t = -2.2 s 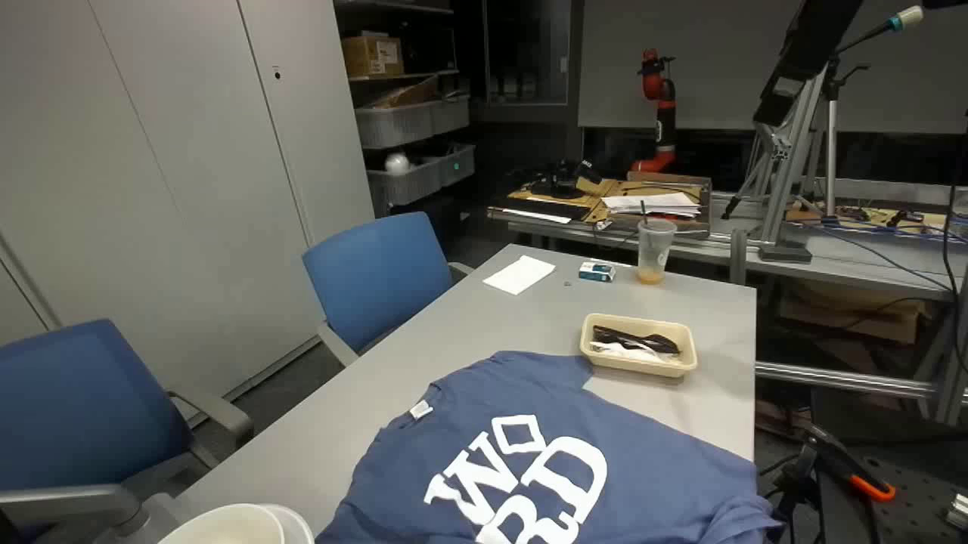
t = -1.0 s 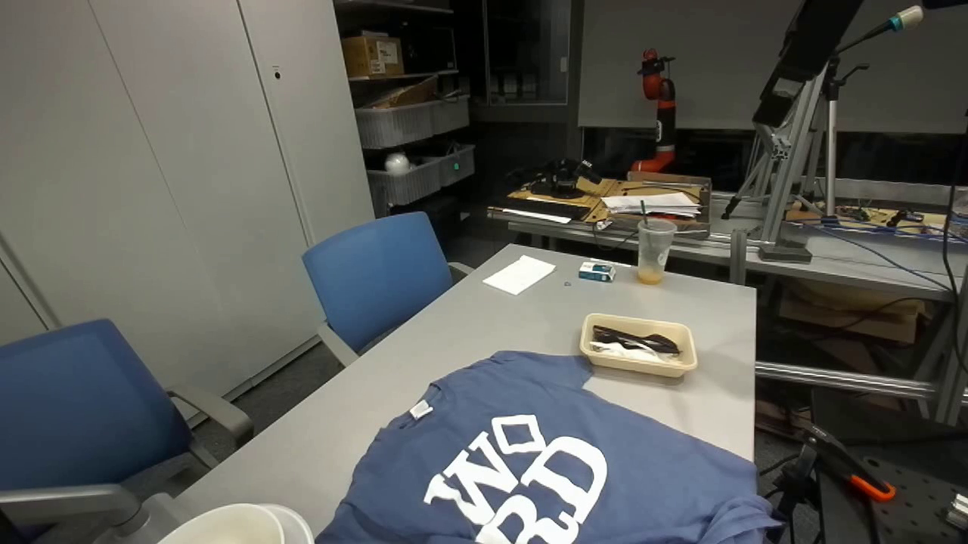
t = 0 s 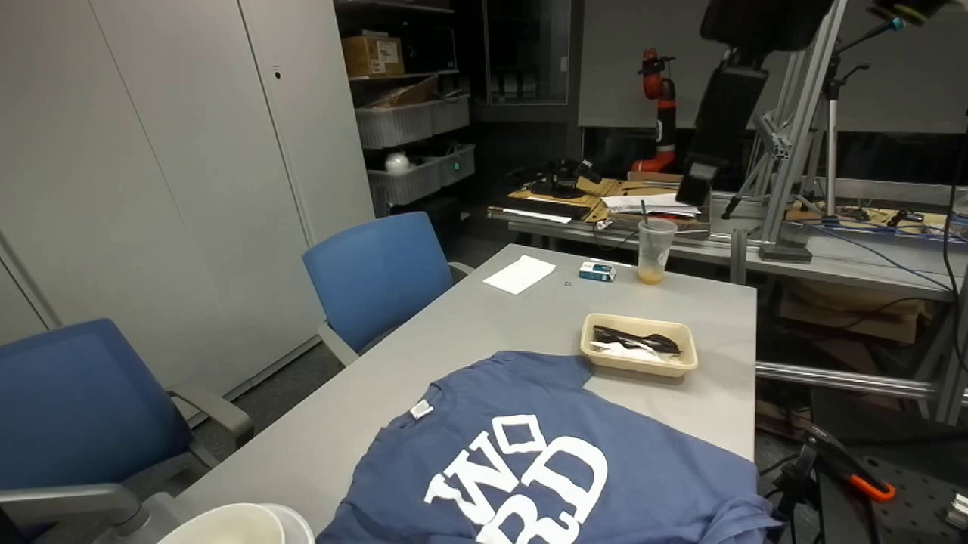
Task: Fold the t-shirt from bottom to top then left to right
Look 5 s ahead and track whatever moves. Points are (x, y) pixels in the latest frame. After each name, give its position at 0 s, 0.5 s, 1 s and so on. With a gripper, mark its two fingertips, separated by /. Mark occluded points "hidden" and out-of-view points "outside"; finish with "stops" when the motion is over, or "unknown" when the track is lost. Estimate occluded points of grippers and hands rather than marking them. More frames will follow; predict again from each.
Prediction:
gripper: (696, 164)/(689, 196) (697, 167)/(690, 196) (722, 323)/(749, 372) (773, 422)/(823, 490) (757, 432)/(802, 508) (690, 479)/outside (677, 536)/outside outside outside outside outside

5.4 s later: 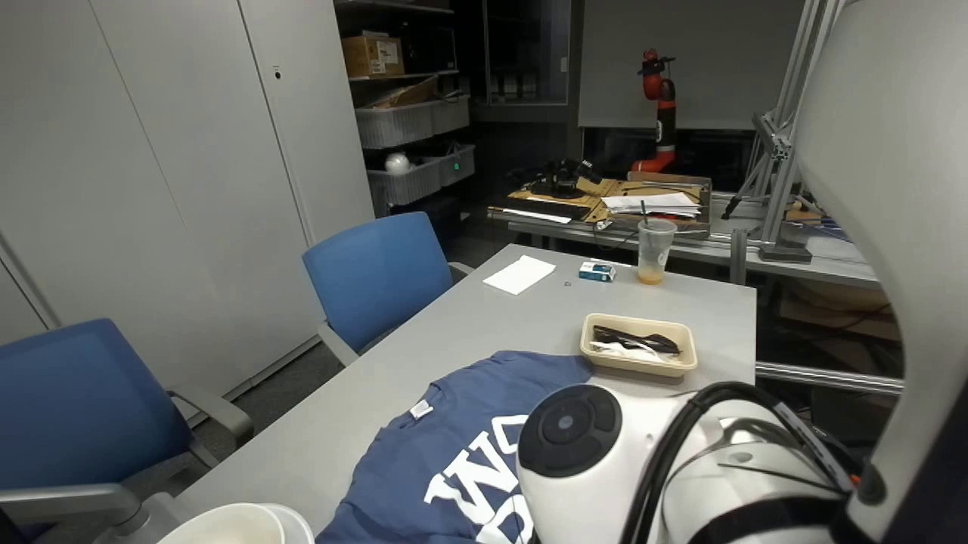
blue printed t-shirt: (548, 487) (548, 487) (548, 487) (546, 485) (529, 480) (506, 475) (485, 473) stops
gripper: outside outside outside outside (541, 447)/(541, 450) (462, 417)/(461, 419) (397, 436)/(396, 438) (377, 479)/(376, 481) (390, 474)/(370, 507) (447, 433)/(419, 495) (523, 379)/(512, 429)

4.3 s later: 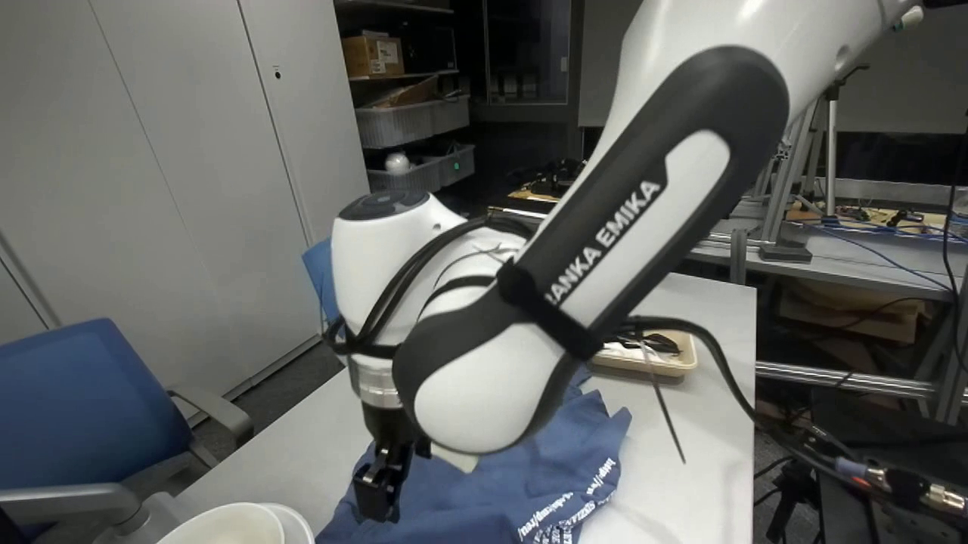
gripper: (423, 456)/(393, 512) (499, 394)/(484, 446) (541, 361)/(535, 410) (544, 361)/(537, 410) (576, 349)/(574, 387) (598, 371)/(600, 406) (605, 380)/(605, 415) (603, 384)/(601, 411) (596, 391)/(594, 405) (588, 393)/(588, 394) (559, 343)/(559, 344)

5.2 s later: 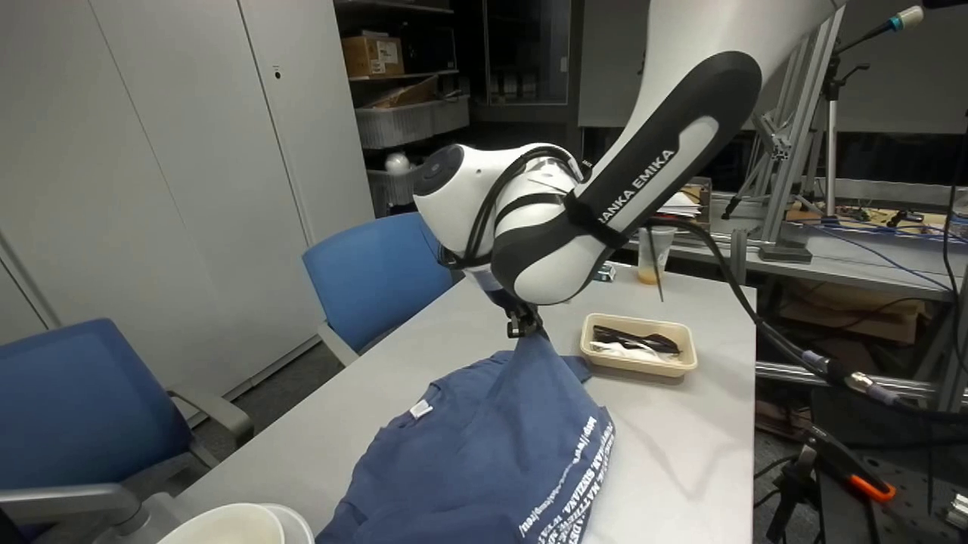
gripper: (537, 323)/(537, 324) (527, 324)/(526, 326) (514, 320)/(513, 321) (509, 313)/(497, 330) (500, 311)/(474, 348) (501, 362)/(474, 406) (534, 452)/(518, 514) (552, 524)/outside outside (514, 531)/outside outside

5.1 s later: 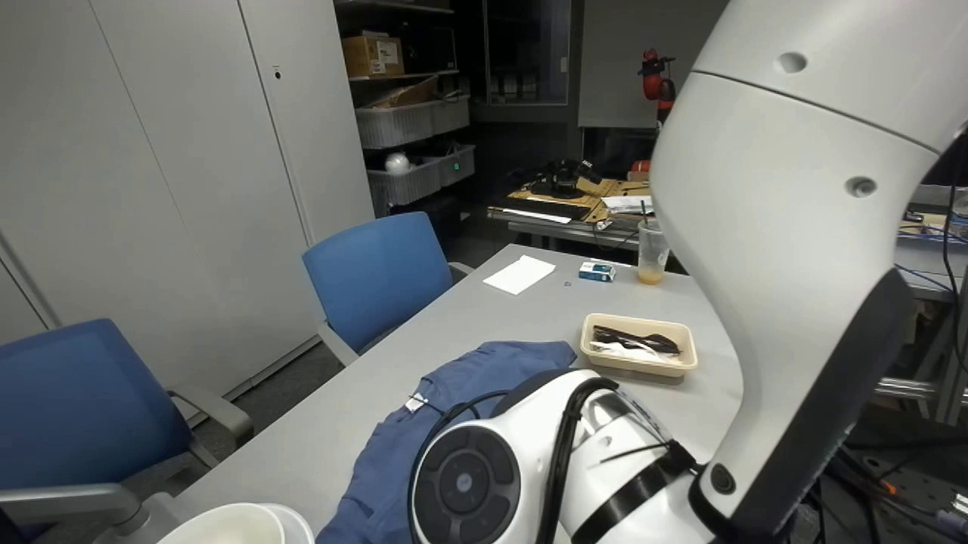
blue printed t-shirt: (472, 461) (474, 464) (478, 459) (501, 429) (529, 416) stops
gripper: outside outside (516, 492)/(516, 495) (562, 372)/(562, 374) (621, 354)/(612, 367) (619, 346)/(599, 385) (578, 383)/(563, 434) (561, 444)/(560, 507) (527, 442)/(538, 502) (510, 443)/(520, 488) (509, 458)/(514, 482)

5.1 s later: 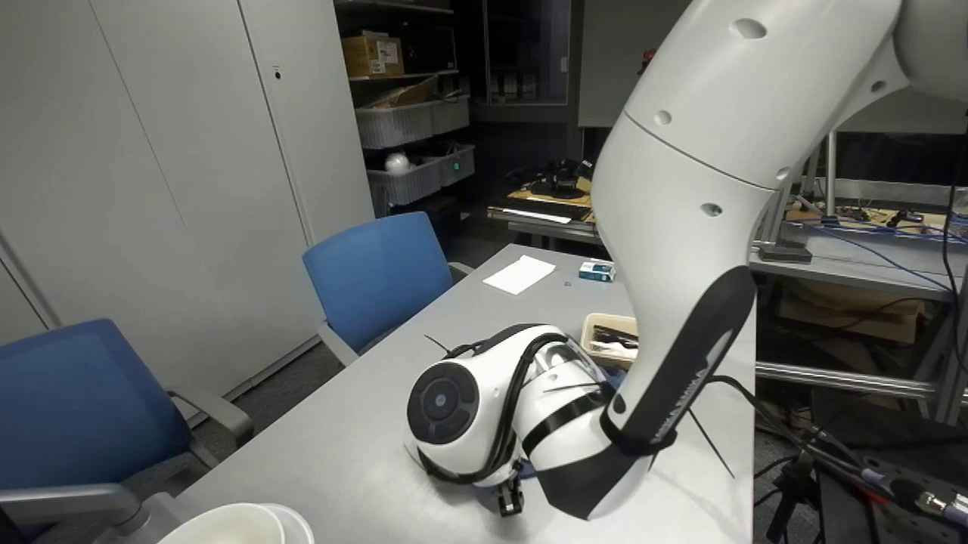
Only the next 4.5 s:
gripper: (509, 462)/(513, 479) (502, 462)/(503, 465) (498, 396)/(499, 398) (505, 321)/(505, 324) (513, 304)/(510, 330) (520, 307)/(510, 356) (549, 282)/(533, 325) (551, 249)/(524, 285) (566, 220)/(535, 252) (584, 216)/(554, 249)

